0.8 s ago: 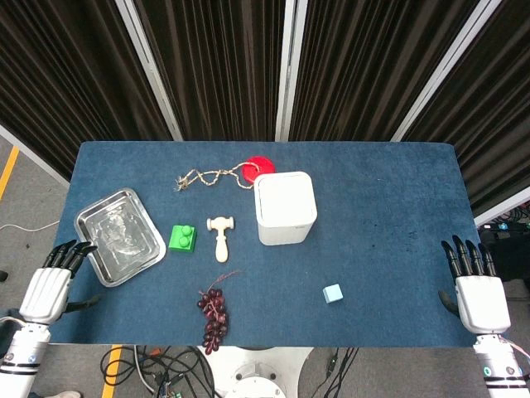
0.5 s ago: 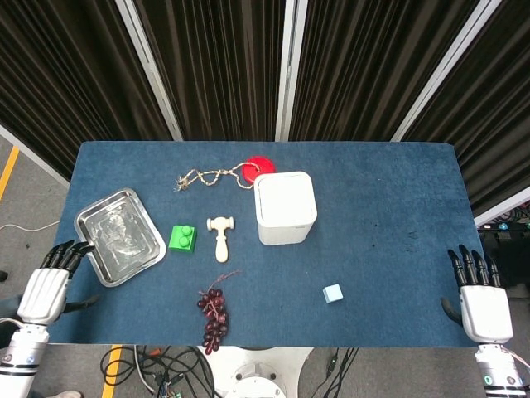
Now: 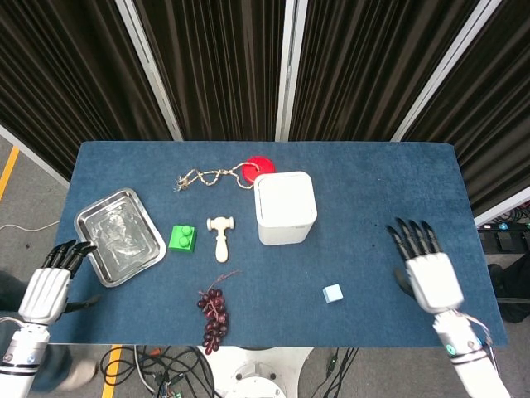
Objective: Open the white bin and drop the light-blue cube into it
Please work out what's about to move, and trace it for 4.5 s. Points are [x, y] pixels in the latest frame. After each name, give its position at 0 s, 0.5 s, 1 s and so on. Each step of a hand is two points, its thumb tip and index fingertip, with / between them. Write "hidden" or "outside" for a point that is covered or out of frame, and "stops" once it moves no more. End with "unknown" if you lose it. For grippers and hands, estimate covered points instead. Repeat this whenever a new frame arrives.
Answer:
light-blue cube: [333, 293] [333, 293] [333, 293] [333, 293] [333, 293] [333, 293] [333, 291] [314, 246] [292, 210] hidden
right robot hand: [395, 269]/[388, 226] [315, 241]/[290, 208] [310, 241]/[285, 208] [316, 253]/[291, 219] [349, 300]/[323, 264] [347, 313]/[321, 277] [336, 304]/[319, 278] [314, 257]/[304, 236] [287, 217]/[270, 172] [351, 251]/[344, 197]

